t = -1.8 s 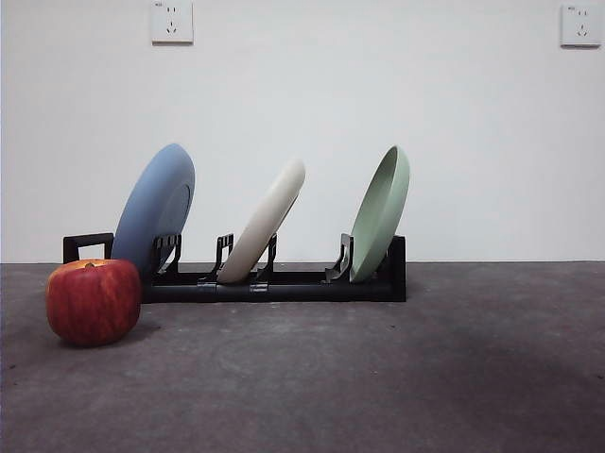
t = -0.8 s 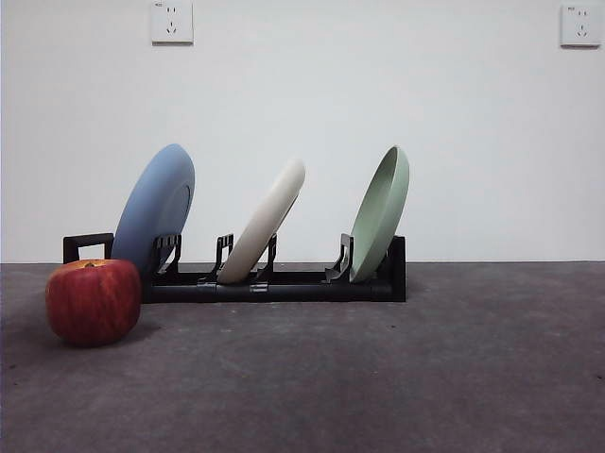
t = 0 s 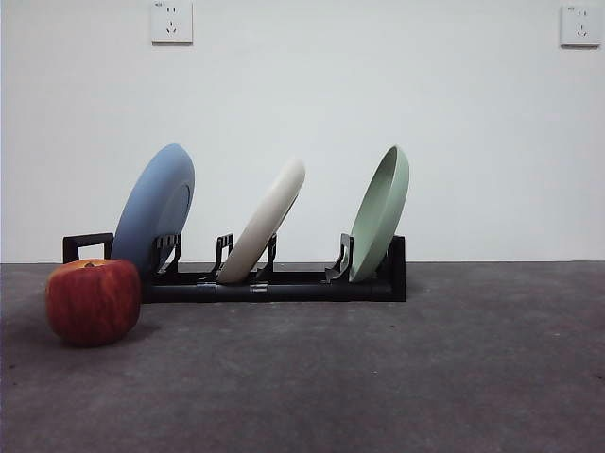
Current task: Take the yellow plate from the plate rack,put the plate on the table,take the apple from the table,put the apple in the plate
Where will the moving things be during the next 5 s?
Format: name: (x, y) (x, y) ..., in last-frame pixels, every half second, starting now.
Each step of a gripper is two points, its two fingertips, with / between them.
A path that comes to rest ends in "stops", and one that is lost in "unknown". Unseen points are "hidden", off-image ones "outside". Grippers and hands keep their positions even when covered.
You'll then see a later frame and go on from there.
pale cream plate: (262, 221) (262, 221) (262, 221) (262, 221) (262, 221) (262, 220) (265, 205) (258, 125) (281, 107) (305, 228) (291, 318)
left gripper: outside outside (152, 19)/(201, 3) (239, 110)/(293, 94) (269, 169)/(305, 163) (283, 194)/(297, 192) (288, 175)/(296, 175) (288, 156)/(297, 155) outside (332, 219)/(336, 230) (317, 336)/(321, 351)

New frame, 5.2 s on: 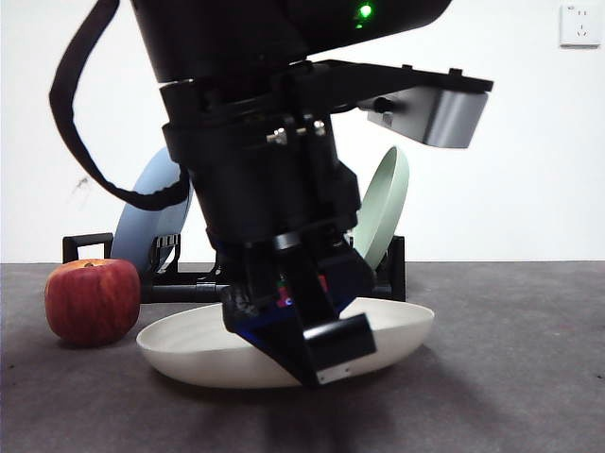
pale cream plate: (285, 343) (288, 354) stops
red apple: (94, 302) (94, 302) (94, 302) (94, 302) (94, 302) (94, 302) (94, 302) (95, 302) (128, 164) (290, 0) (377, 31)
left gripper: (310, 372)/(315, 388) (355, 304)/(366, 317) outside outside outside outside outside outside outside outside outside
right gripper: outside outside (482, 0)/(537, 7) (269, 0)/(348, 71) (138, 80)/(225, 134) (34, 202)/(133, 223) (35, 279)/(139, 282) (48, 321)/(138, 315) (85, 176)/(168, 180) (254, 1)/(322, 8) (338, 37)/(417, 52)

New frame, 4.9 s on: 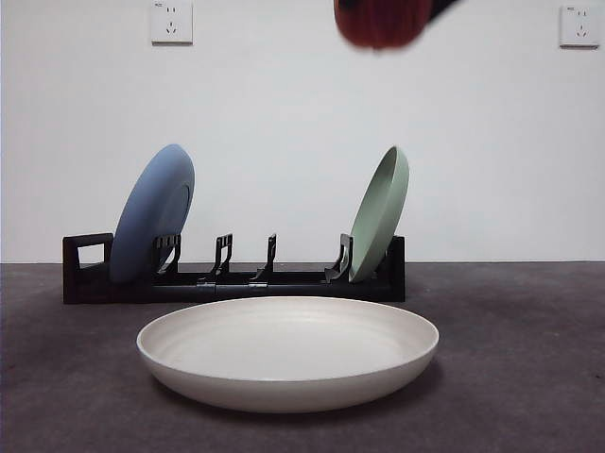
red apple: (382, 4) (346, 223) (322, 315) (312, 317) (307, 316) stops
right gripper: (343, 8)/(422, 26) (304, 235)/(388, 238) (276, 333)/(365, 329) (266, 326)/(357, 322) (265, 274)/(353, 281) (293, 165)/(377, 186) outside outside outside outside outside

